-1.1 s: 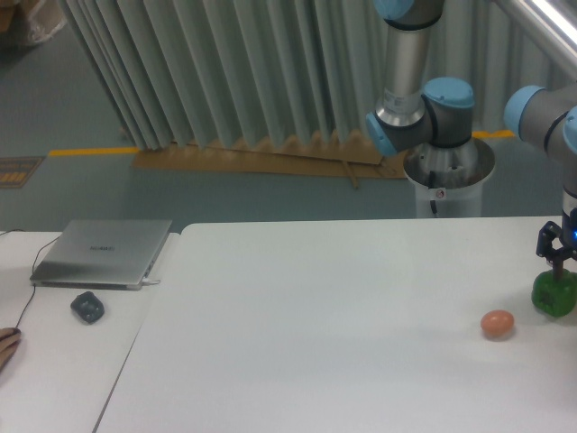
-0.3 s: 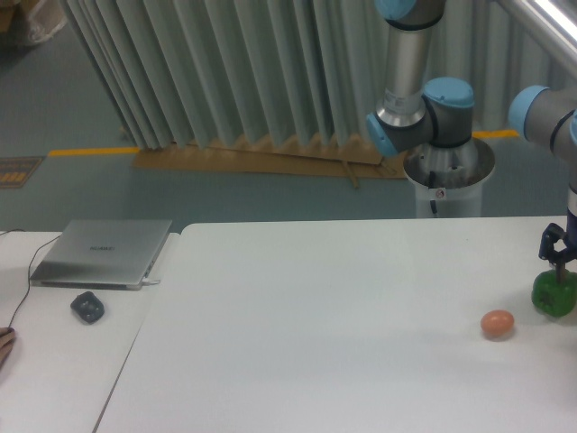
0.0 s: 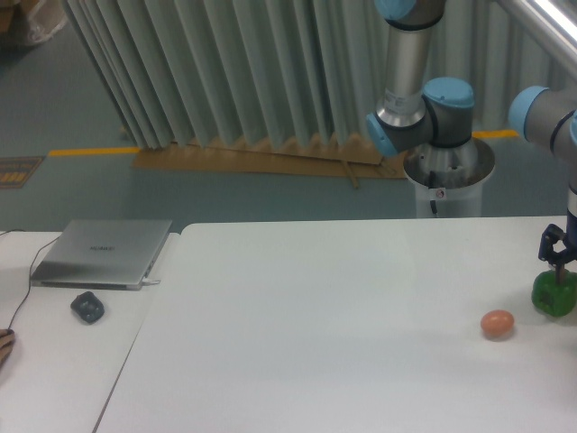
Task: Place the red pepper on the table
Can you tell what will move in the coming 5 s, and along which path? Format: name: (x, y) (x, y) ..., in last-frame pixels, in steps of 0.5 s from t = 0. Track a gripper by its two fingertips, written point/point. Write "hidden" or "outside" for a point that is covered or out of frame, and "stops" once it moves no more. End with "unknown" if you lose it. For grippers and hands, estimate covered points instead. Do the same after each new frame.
gripper: outside/(563, 281) outside/(562, 283) outside outside outside outside outside outside outside outside outside

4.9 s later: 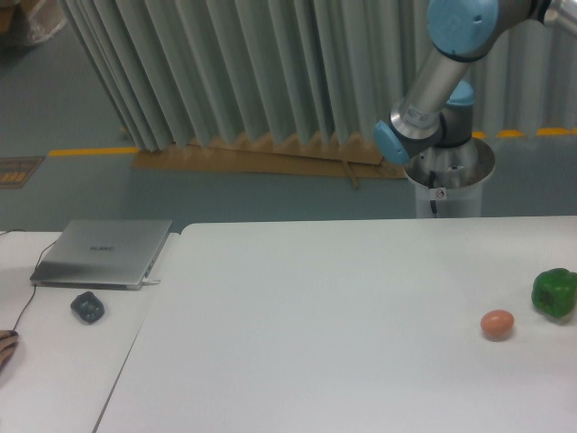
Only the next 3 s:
red bell pepper: hidden hidden hidden (544, 335) (541, 354) (537, 373) (540, 373)
gripper: outside outside outside (545, 337)/(530, 330) (548, 365)/(534, 358) (553, 376)/(536, 368) (573, 380)/(519, 353)

